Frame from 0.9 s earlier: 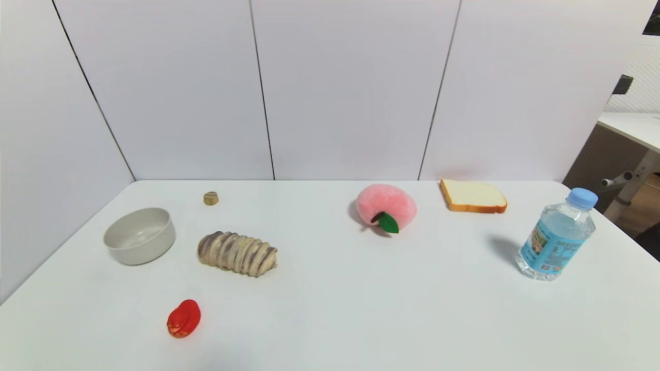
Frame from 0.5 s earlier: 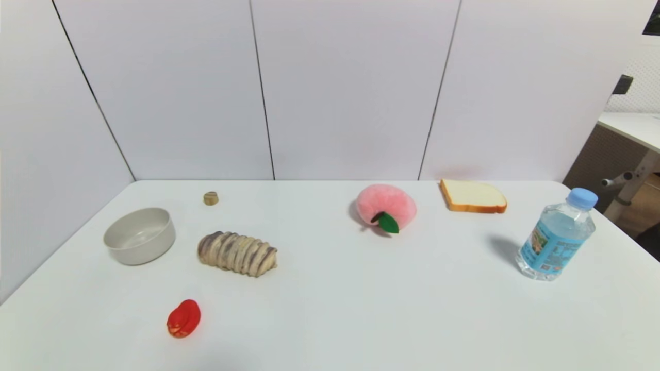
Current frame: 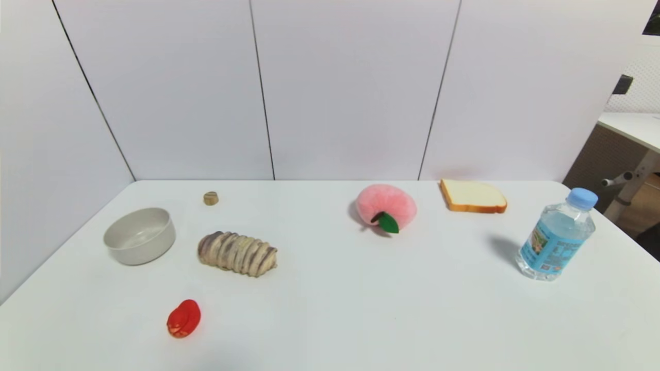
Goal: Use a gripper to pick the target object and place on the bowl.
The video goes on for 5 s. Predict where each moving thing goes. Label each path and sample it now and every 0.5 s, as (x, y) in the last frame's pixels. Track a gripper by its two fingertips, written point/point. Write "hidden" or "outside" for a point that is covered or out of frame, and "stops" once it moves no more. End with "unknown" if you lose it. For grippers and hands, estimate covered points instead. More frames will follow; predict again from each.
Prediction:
robot's left gripper: outside outside outside (7, 3)/outside (151, 71)/(203, 75) (159, 155)/(204, 159) (167, 181)/(208, 184) (194, 195)/(229, 198) (199, 194)/(234, 196) stops

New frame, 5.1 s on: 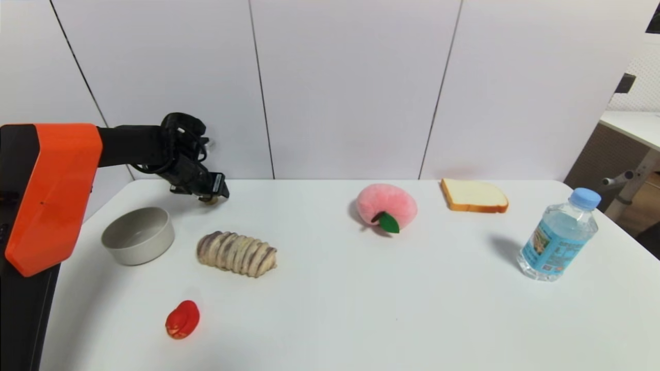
small tan wooden block: (210, 198) (210, 198) (193, 183) (130, 172) (116, 208) (127, 224) (127, 233) (127, 245) stops
robot's left gripper: (202, 191)/(227, 193) (208, 194)/(218, 195) (192, 180)/(203, 180) (121, 166)/(137, 166) (105, 204)/(122, 204) (125, 218)/(140, 218) (118, 215)/(155, 214) (83, 156)/(138, 157) outside/(63, 176) outside/(45, 368) outside

